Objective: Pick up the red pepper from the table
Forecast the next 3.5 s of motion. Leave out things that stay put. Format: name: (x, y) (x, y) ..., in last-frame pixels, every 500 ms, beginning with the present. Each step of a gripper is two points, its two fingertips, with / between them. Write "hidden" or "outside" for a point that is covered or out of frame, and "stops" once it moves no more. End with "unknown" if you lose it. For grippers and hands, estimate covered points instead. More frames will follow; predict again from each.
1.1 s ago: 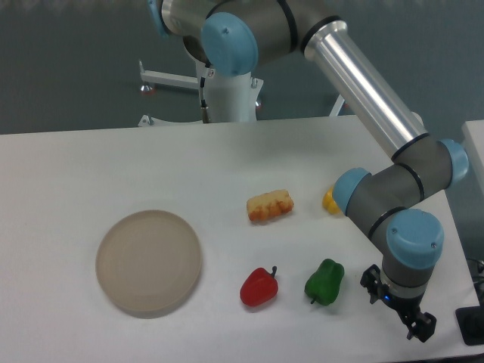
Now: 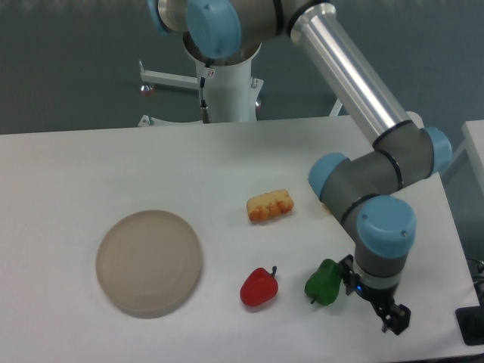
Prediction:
red pepper: (259, 287) (259, 287) (259, 287) (259, 287) (259, 287) (260, 286) (275, 278) (329, 256)
gripper: (384, 329)/(350, 294) (321, 297)/(292, 262) (278, 295)/(254, 260) (276, 295)/(252, 261) (268, 304)/(246, 270) (264, 298)/(250, 276) (275, 288)/(263, 271) (335, 264)/(321, 248)

